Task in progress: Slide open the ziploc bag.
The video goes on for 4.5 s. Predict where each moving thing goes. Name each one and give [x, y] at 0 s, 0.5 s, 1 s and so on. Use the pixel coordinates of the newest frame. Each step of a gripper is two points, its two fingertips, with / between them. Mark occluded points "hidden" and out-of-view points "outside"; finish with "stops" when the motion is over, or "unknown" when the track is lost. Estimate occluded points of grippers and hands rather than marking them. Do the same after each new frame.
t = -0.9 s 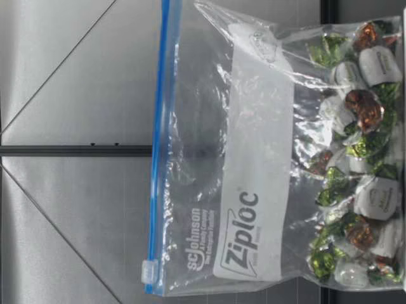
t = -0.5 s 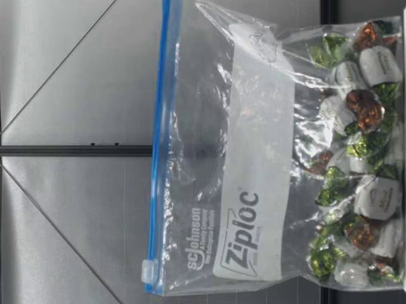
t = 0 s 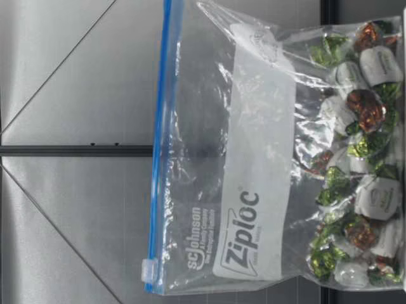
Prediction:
white zipper slider: [150, 271] [150, 271] [150, 269] [150, 269] [153, 267] [165, 210] [171, 131] [168, 66] [170, 46] [171, 26]
robot's right gripper: outside [4, 192]/[42, 182] [102, 267]/[130, 244] [134, 283]/[157, 258] [145, 278]/[154, 269] [161, 234]/[163, 232] [180, 116]/[181, 117] [176, 32]/[178, 36] outside outside

